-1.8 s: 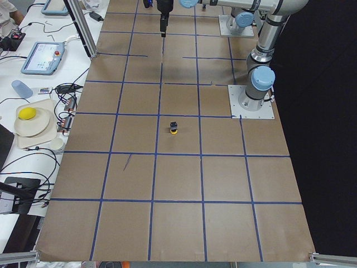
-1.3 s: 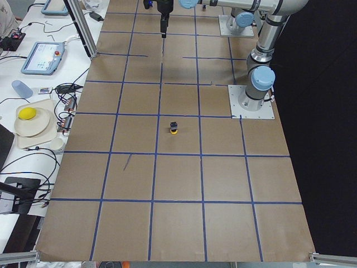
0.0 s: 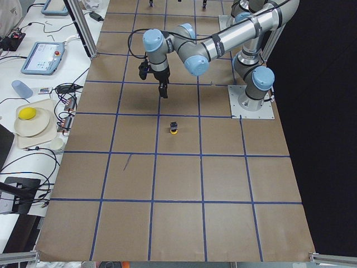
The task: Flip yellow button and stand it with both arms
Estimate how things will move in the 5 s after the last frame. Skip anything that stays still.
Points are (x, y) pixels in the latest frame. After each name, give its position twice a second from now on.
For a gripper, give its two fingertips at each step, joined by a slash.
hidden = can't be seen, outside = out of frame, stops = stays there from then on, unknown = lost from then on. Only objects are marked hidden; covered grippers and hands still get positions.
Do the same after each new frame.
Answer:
yellow button with black body: (173, 128) (173, 128) (173, 128) (173, 128) (173, 128) (173, 128) (170, 101) (166, 73) (162, 45) (164, 25) (165, 15)
robot's left gripper: (166, 98)/(168, 85) (168, 118)/(171, 104) (169, 127)/(171, 112) (170, 130)/(171, 117) (171, 129)/(172, 123) (171, 128)/(172, 123) (172, 117)/(172, 111) (168, 88)/(168, 83) (164, 54)/(164, 49) (164, 32)/(163, 26) (165, 19)/(165, 14)
robot's right gripper: (180, 2)/outside (178, 2)/outside (173, 2)/outside (165, 8)/(167, 3) (156, 5)/outside (154, 1)/outside outside (168, 0)/outside outside outside outside

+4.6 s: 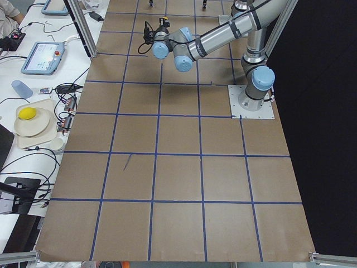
yellow button with black body: (165, 20) (165, 13) (166, 6) (166, 2) hidden hidden hidden hidden hidden hidden hidden
robot's left gripper: (164, 27)/(163, 21) (165, 16)/(165, 11) (165, 9)/(165, 4) (165, 6)/(164, 1) (163, 2)/outside outside outside outside (165, 1)/outside (165, 3)/outside (165, 7)/outside

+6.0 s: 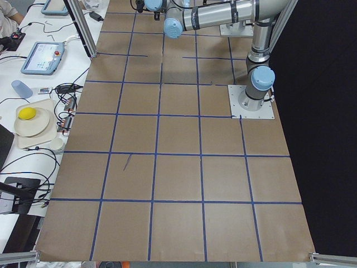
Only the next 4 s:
robot's left gripper: (158, 15)/outside (162, 23)/(162, 6) (164, 32)/(165, 18) (165, 36)/(167, 24) (165, 37)/(167, 25) (170, 41)/(171, 30) (175, 44)/(176, 32) stops
robot's right gripper: outside outside outside outside (177, 1)/outside outside outside outside outside

